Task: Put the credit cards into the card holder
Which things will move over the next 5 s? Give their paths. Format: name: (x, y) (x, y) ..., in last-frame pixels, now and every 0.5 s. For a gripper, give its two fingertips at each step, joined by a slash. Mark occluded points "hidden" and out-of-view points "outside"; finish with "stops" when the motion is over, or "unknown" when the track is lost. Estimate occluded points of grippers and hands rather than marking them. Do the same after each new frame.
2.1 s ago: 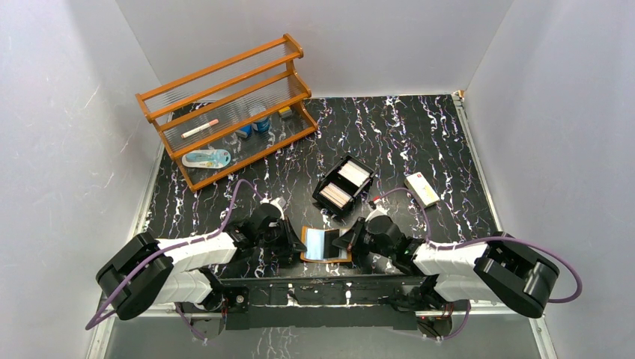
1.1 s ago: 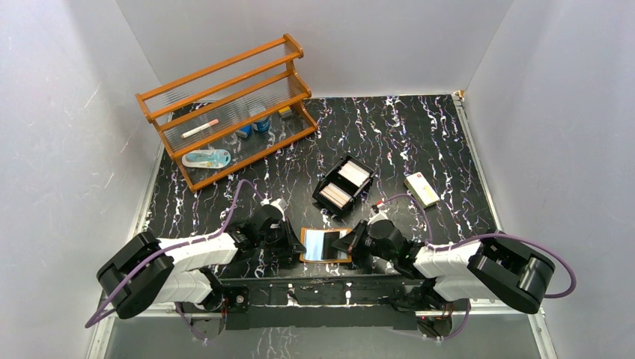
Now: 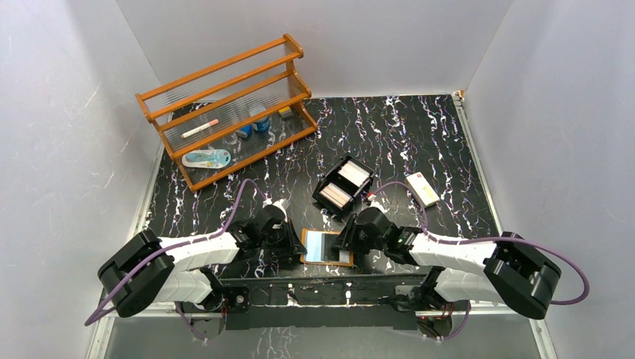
black credit card: (334, 248) (330, 247) (324, 246) (321, 245) (322, 245) (323, 244) stops
robot's left gripper: (304, 251)/(306, 251) (304, 252)/(306, 251) (302, 251)/(311, 248) (311, 247)/(314, 246) (310, 247)/(311, 247) (313, 243)/(323, 241) (319, 244)/(323, 243) (324, 244)/(329, 243) stops
robot's right gripper: (333, 242)/(341, 245) (322, 242)/(329, 245) (318, 244)/(324, 246) (326, 242)/(329, 243) (335, 242)/(335, 242) stops

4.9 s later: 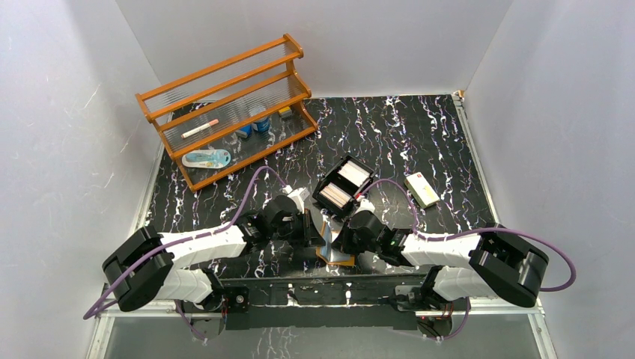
orange card holder: (335, 246) (335, 246) (335, 244) (335, 243) (335, 243) (334, 242) (332, 240) (329, 244) (325, 247) stops
robot's left gripper: (324, 243)/(325, 243) (325, 243)/(326, 243) (321, 237)/(322, 237) (319, 241)/(321, 241) (318, 240)/(320, 240) (321, 236)/(322, 237) (318, 237)/(319, 237) (312, 241)/(313, 241) (304, 244)/(309, 243) (303, 242)/(307, 241) (299, 246)/(303, 245)
robot's right gripper: (332, 244)/(332, 244) (332, 245)/(332, 245) (329, 238)/(336, 239) (333, 231)/(341, 233) (332, 228)/(340, 230) (328, 226)/(337, 228) (335, 230)/(342, 232) (346, 230)/(356, 230) (353, 187)/(366, 185) (349, 177)/(360, 171) (347, 181)/(358, 174)

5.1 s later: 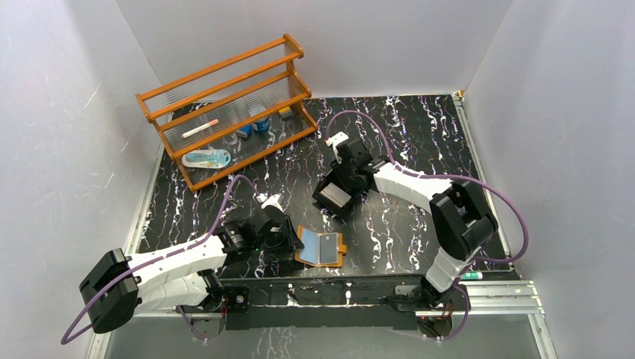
robot's right gripper: (347, 182)/(358, 174) (352, 176)/(357, 172) (354, 174)/(356, 173) (355, 172)/(355, 172) (353, 172)/(353, 172) (355, 165)/(355, 165) (354, 163)/(354, 163) (353, 166)/(353, 166) (356, 169)/(356, 169) stops

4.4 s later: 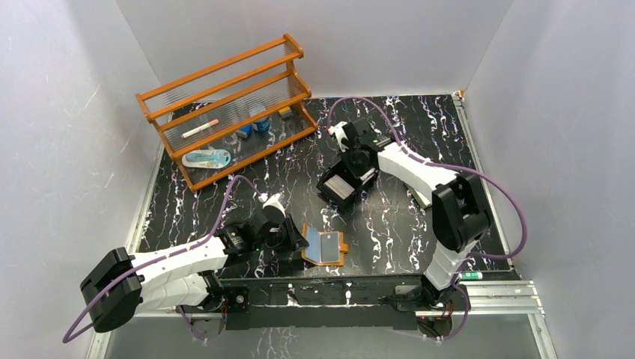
black credit card: hidden hidden hidden (351, 169) (341, 195) (333, 233) (335, 242) (334, 248) (326, 247) stops
robot's left gripper: (305, 243)/(308, 243) (305, 243)/(308, 243) (304, 243)/(307, 243) (304, 243)/(306, 243) (301, 243)/(305, 242) (297, 244)/(302, 242) (296, 249)/(299, 247) stops
robot's right gripper: (356, 172)/(356, 172) (356, 173)/(356, 173) (355, 171)/(357, 170) (353, 170)/(353, 170) (353, 158)/(353, 158) (335, 205)/(335, 205) (336, 226)/(336, 226) (339, 233)/(339, 233) (330, 237)/(330, 237) stops

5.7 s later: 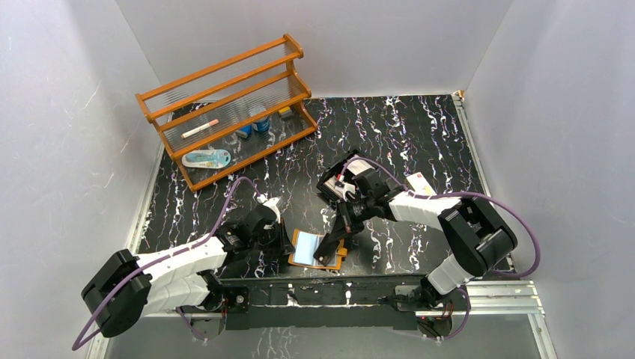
robot's right gripper: (329, 239)/(329, 239) (327, 239)/(327, 239) (328, 239)/(329, 239) (324, 242)/(324, 242) (323, 242)/(324, 242) (321, 239)/(325, 238) (324, 225)/(335, 224) (320, 229)/(331, 233) (320, 231)/(331, 234) stops

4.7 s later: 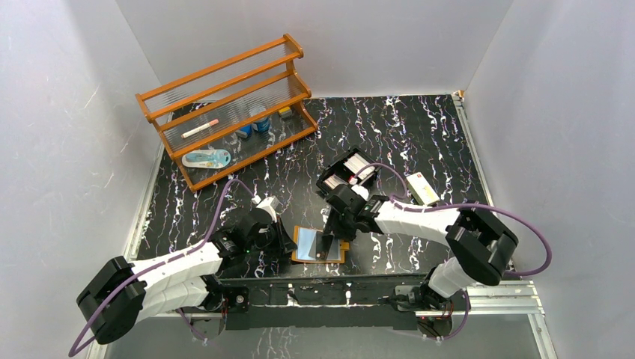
robot's right gripper: (325, 231)/(335, 236) (322, 233)/(328, 234) (321, 235)/(329, 237) (321, 228)/(329, 231) (327, 233)/(335, 238) (323, 232)/(331, 236) (319, 232)/(326, 234) (313, 232)/(323, 234) (314, 236)/(324, 239) (309, 235)/(318, 238) (316, 219)/(328, 218)

